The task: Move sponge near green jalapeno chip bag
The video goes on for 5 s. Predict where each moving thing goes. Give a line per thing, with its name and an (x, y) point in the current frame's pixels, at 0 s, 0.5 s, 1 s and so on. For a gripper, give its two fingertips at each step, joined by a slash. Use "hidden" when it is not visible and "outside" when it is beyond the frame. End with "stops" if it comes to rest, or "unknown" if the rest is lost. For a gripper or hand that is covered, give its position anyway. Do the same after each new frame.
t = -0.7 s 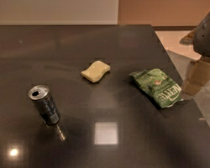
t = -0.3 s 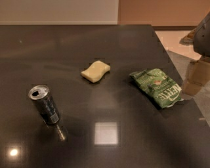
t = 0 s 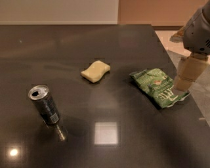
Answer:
yellow sponge: (96, 72) (96, 72) (96, 72) (96, 72) (96, 72) (96, 72) (96, 72) (96, 72) (97, 70) (102, 67) (111, 61)
robot gripper with tan fingers: (178, 94)/(171, 40) (157, 85)/(149, 38) (141, 80)/(133, 39) (127, 78)/(118, 42) (114, 75)/(104, 45) (109, 81)/(99, 51) (105, 82)/(95, 56) (100, 79)/(94, 61) (99, 74)/(96, 64) (102, 68)/(100, 63) (109, 61)/(107, 57)

